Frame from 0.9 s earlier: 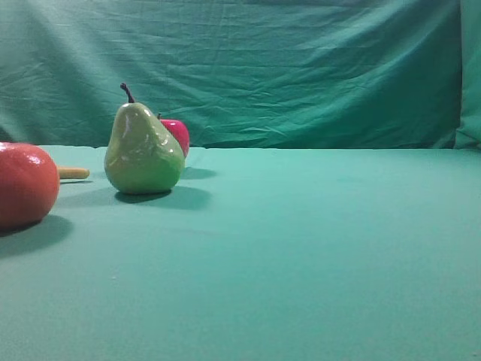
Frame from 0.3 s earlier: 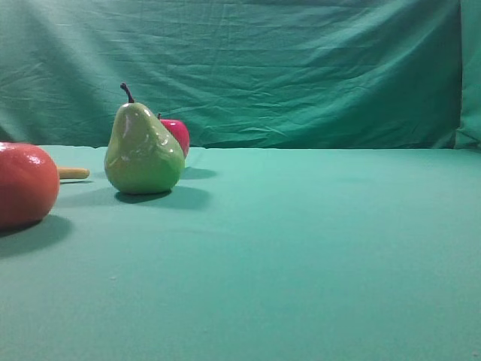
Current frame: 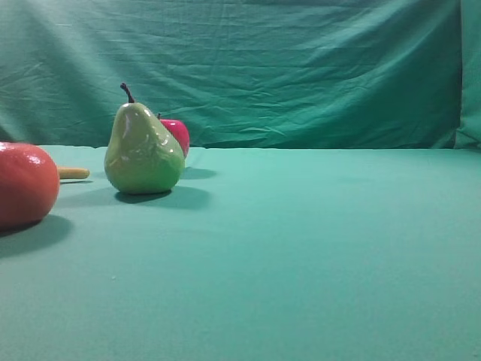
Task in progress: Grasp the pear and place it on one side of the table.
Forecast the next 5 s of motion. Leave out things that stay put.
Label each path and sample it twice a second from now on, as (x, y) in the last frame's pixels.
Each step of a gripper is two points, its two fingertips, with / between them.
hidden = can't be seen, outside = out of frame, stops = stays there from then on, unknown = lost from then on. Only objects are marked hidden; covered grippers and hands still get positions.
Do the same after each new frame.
green pear: (143, 152) (143, 152) (143, 152) (143, 152) (143, 152) (143, 152) (156, 138) (293, 54) (374, 56) (410, 105) (447, 153)
black robot gripper: outside outside outside outside (211, 44)/(282, 48) (118, 93)/(200, 90) (127, 126)/(190, 114) (263, 52)/(327, 40) outside outside outside

